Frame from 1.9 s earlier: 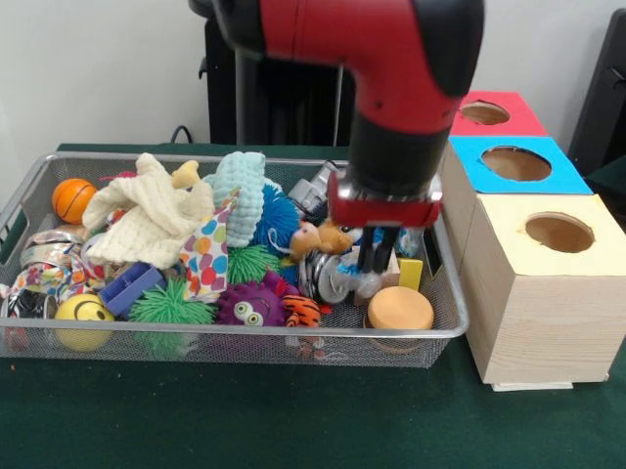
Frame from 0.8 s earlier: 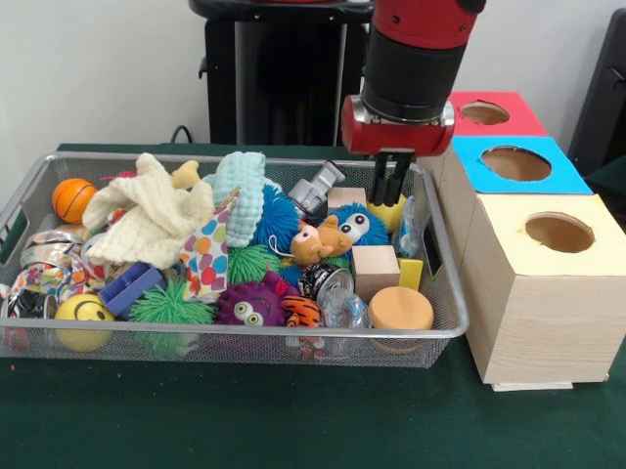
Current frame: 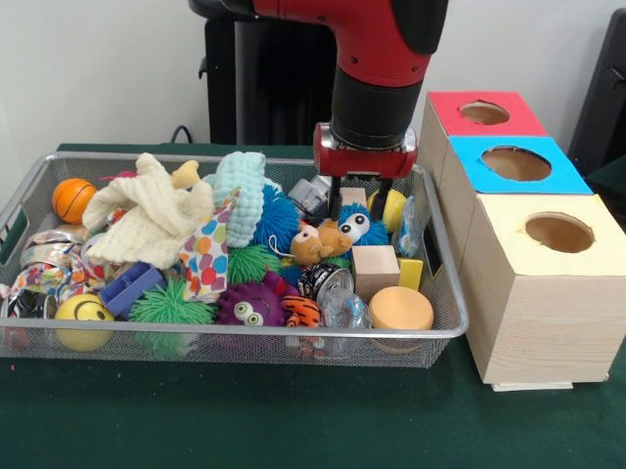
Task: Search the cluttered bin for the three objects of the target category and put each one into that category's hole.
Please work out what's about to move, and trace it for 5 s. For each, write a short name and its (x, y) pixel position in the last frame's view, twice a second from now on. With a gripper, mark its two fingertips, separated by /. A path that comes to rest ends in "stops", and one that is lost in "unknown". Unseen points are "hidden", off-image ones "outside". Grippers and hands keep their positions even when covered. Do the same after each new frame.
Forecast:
plain wooden cube: (376, 271) (376, 271) (376, 271) (376, 274) (377, 281) (378, 282) (369, 285) stops
gripper: (360, 220)/(338, 220) (366, 220)/(331, 220) (359, 244)/(326, 244) (359, 249)/(326, 249) (363, 260)/(330, 260) (365, 263)/(331, 263) (352, 266)/(317, 266) (348, 242)/(313, 241) (381, 159)/(342, 157) (352, 189)/(310, 187) (335, 218)/(296, 216)

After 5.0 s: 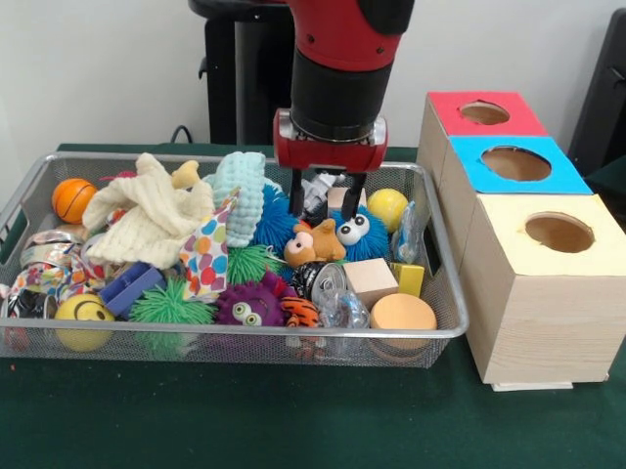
gripper: (335, 218)/(296, 216) (357, 219)/(319, 218) (371, 235)/(334, 236) (367, 261)/(331, 262) (366, 267)/(330, 268) (368, 287)/(330, 288) (350, 304)/(310, 305) (345, 285)/(307, 286) (382, 274)/(344, 275) (379, 276)/(341, 278) (374, 277)/(336, 278)

